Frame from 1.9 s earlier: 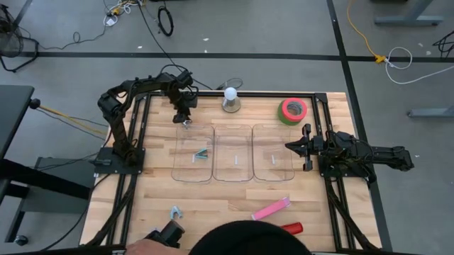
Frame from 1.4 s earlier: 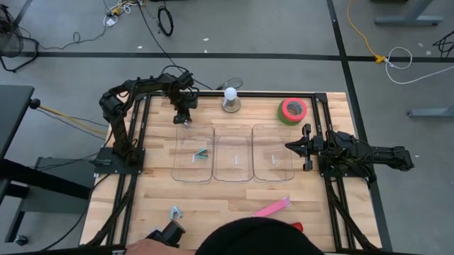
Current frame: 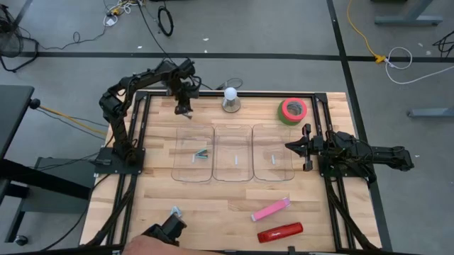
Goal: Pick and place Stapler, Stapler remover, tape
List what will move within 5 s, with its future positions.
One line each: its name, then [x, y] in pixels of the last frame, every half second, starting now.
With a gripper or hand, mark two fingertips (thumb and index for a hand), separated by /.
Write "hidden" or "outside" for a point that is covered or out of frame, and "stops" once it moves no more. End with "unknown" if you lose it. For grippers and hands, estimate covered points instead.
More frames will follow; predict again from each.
gray clothespin: [187, 116] [189, 107] [191, 112] [191, 119] [189, 130] [191, 138] [192, 146] [191, 153] stops
black camera: [169, 229] [168, 228] [169, 242] hidden hidden hidden hidden hidden hidden hidden hidden
human hand: [199, 252]/[149, 239] [177, 254]/[142, 243] outside outside outside outside outside outside outside outside outside
robot's left gripper: [191, 109]/[191, 109] [192, 100]/[192, 100] [196, 101]/[196, 101] [191, 111]/[191, 111] [192, 124]/[192, 124] [194, 134]/[194, 134] [197, 140]/[197, 140] [194, 151]/[194, 151] stops

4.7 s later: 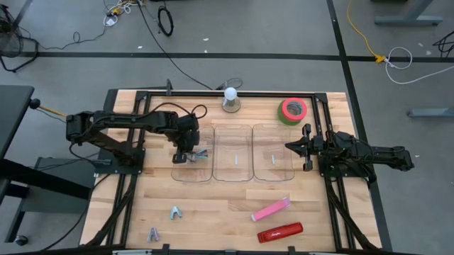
robot's left gripper: [193, 151]/[192, 153] [193, 147]/[192, 153] [196, 142]/[195, 149] [199, 149]/[196, 156] [193, 163]/[192, 165] [185, 176]/[185, 176] [167, 197]/[167, 197] [160, 208]/[160, 208] [162, 213]/[162, 213] [156, 225]/[156, 225] [163, 225]/[163, 225]

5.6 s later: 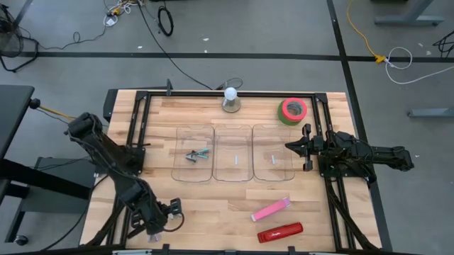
light blue clip: [176, 212] [176, 212] [176, 212] [176, 212] [176, 212] [176, 212] [175, 212] [175, 212] [177, 214] [182, 220] [187, 225]
robot's left gripper: [165, 223]/[165, 223] [168, 217]/[168, 217] [167, 216]/[167, 216] [168, 217]/[166, 217] [170, 216]/[163, 218] [171, 216]/[165, 218] [171, 216]/[165, 218] [169, 217]/[168, 218] [169, 217]/[168, 218] [169, 219]/[169, 219] [177, 228]/[177, 228]

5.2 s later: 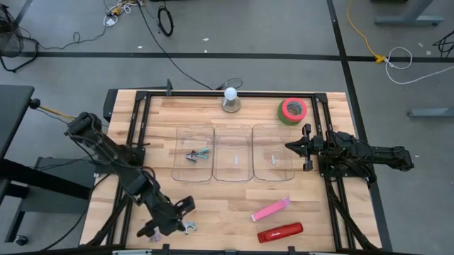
light blue clip: [189, 227] [202, 218] [202, 186] [202, 163] [202, 164] [201, 172] [201, 177] stops
robot's left gripper: [182, 231]/[182, 231] [195, 222]/[195, 222] [199, 191]/[199, 191] [200, 168]/[200, 168] [196, 167]/[196, 167] [194, 169]/[193, 170] [195, 169]/[192, 175] [195, 172]/[191, 180] [184, 192]/[178, 200] [166, 215]/[158, 221] [158, 225]/[149, 231]

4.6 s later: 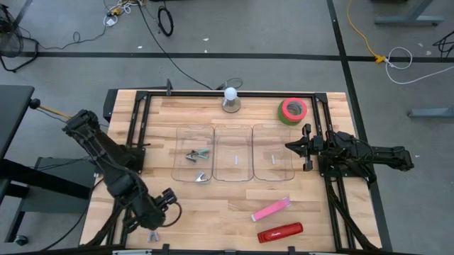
robot's left gripper: [164, 218]/[155, 224] [159, 228]/[150, 233] [159, 238]/[150, 242] [157, 240]/[148, 244] [157, 239]/[148, 242] [159, 237]/[151, 241] [157, 233]/[149, 237] [158, 235]/[150, 239] stops

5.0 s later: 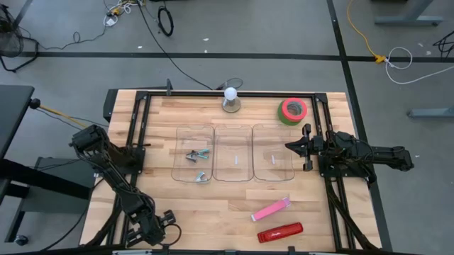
lavender clothespin: hidden hidden hidden hidden hidden hidden [201, 201] [199, 188] [198, 172] [197, 167] [200, 164]
robot's left gripper: [157, 238]/[153, 240] [155, 238]/[154, 239] [154, 239]/[153, 239] [154, 241]/[154, 241] [166, 244]/[166, 244] [184, 232]/[184, 232] [200, 208]/[200, 208] [205, 178]/[205, 178] [203, 167]/[203, 167] [203, 162]/[202, 162] [206, 160]/[206, 160]

